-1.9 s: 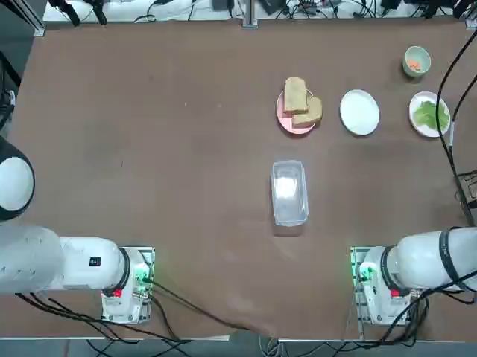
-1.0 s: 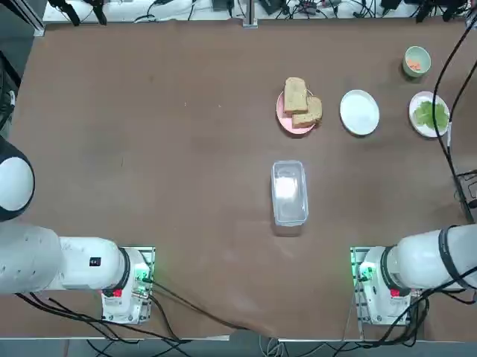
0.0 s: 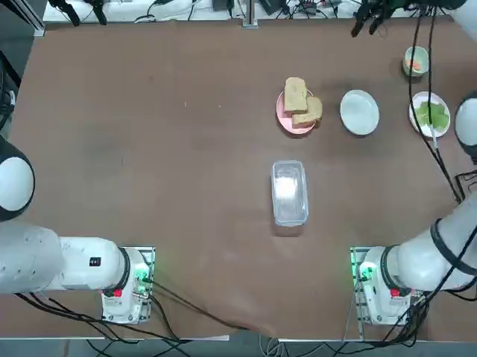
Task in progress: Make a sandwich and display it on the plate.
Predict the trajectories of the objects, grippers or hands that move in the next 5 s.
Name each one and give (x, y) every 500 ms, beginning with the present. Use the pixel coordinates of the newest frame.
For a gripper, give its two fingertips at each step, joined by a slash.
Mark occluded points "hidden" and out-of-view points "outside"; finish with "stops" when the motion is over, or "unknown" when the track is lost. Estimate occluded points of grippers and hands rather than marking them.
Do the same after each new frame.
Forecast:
right gripper: (353, 36)/(371, 33) (345, 38)/(361, 34) (336, 41)/(351, 36) (327, 43)/(339, 38) (319, 43)/(330, 38) (315, 48)/(326, 43) (313, 60)/(323, 55) (308, 67)/(318, 63) (301, 72)/(309, 68) (296, 73)/(304, 70) (295, 74)/(303, 71)

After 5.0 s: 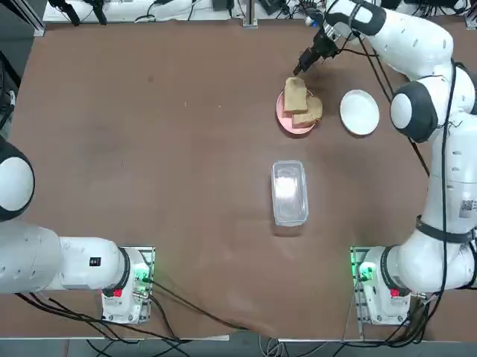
right gripper: (295, 74)/(303, 71) (295, 77)/(302, 75) (294, 81)/(302, 79) (294, 83)/(301, 82) (294, 85)/(301, 83) (294, 87)/(300, 85) (294, 87)/(300, 86) (296, 87)/(300, 86) (297, 87)/(300, 87) (298, 86)/(300, 86) (300, 84)/(302, 84)

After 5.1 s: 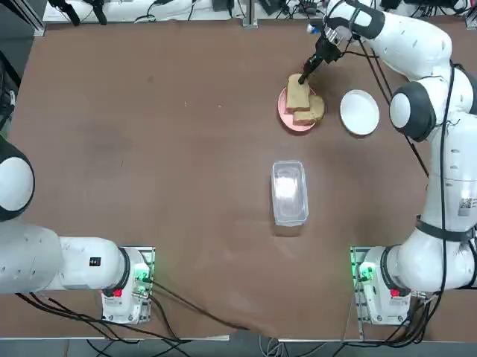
slice of bread: (298, 92) (310, 83) (326, 71) (342, 58) (356, 46) (363, 49) (372, 64) (374, 76) (369, 85) (367, 90) (365, 93)
right gripper: (300, 83)/(303, 83) (313, 72)/(315, 72) (329, 58)/(331, 58) (346, 43)/(348, 44) (362, 32)/(364, 33) (371, 35)/(374, 37) (381, 50)/(384, 53) (383, 64)/(386, 67) (379, 75)/(382, 78) (376, 81)/(379, 84) (375, 84)/(378, 88)

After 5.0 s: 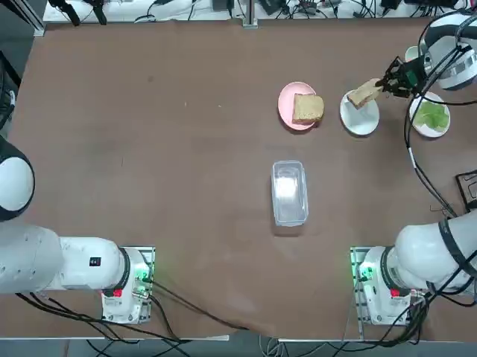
slice of bread: (365, 93) (363, 96) (361, 99) (359, 104) (357, 108) stops
right gripper: (375, 84)/(378, 88) (372, 88)/(375, 91) (372, 89)/(376, 95) (375, 87)/(381, 99) (379, 84)/(386, 103) (392, 74)/(402, 93) (412, 60)/(427, 74) (432, 54)/(453, 58) (423, 57)/(436, 54) (417, 63)/(426, 58) (411, 70)/(418, 64)

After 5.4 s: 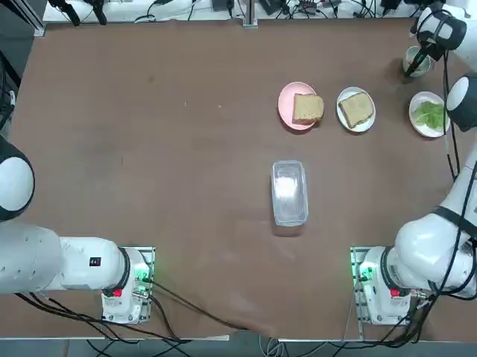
small green bowl: (417, 61) (418, 54) (419, 47) (413, 42) (388, 55) (368, 70) (357, 82) (353, 86) (354, 89) (355, 91) (356, 93)
right gripper: (406, 75)/(413, 68) (407, 68)/(413, 63) (408, 58)/(413, 54) (403, 50)/(407, 48) (381, 57)/(385, 56) (363, 68)/(367, 68) (352, 80)/(356, 80) (351, 82)/(354, 83) (354, 84)/(356, 85) (356, 86)/(358, 88) (359, 88)/(361, 90)

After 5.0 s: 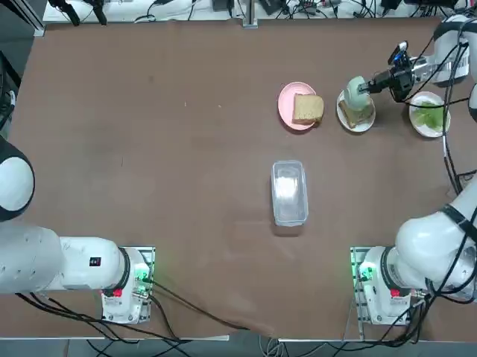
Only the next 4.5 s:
small green bowl: (356, 93) (361, 93) (360, 95) (362, 93) (362, 92) (363, 92) (365, 89) (367, 87) (372, 83) (389, 71)
right gripper: (359, 88)/(361, 90) (364, 88)/(367, 90) (364, 90)/(366, 92) (366, 89)/(368, 91) (367, 88)/(369, 90) (369, 87)/(371, 89) (371, 85)/(373, 87) (373, 82)/(375, 84) (377, 77)/(380, 79) (391, 67)/(394, 69)

